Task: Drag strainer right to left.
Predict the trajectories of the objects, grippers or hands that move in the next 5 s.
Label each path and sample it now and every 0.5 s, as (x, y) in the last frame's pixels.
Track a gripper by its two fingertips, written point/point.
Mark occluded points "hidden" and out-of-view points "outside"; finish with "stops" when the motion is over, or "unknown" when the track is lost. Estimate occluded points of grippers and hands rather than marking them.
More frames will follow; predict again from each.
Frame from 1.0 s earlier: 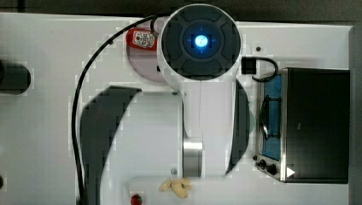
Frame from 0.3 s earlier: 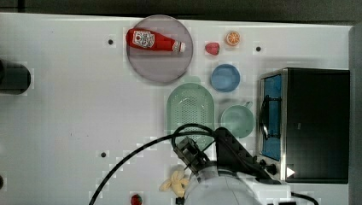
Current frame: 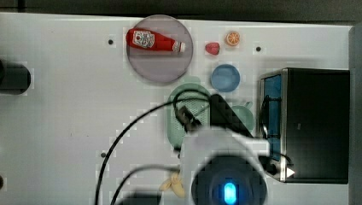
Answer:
green oval strainer: (191, 117) (191, 117) (191, 117) (189, 117) (184, 118) (174, 118) (152, 122) (122, 124) (102, 123) (87, 121) (76, 118)
gripper: (211, 148)/(188, 117) (197, 132)/(189, 108) (191, 135)/(187, 112) (178, 134)/(175, 111) (172, 138)/(170, 115) (156, 135)/(155, 112) (134, 140)/(134, 117) (105, 141)/(105, 119) (86, 139)/(86, 117) (71, 138)/(73, 115) (62, 134)/(62, 111)

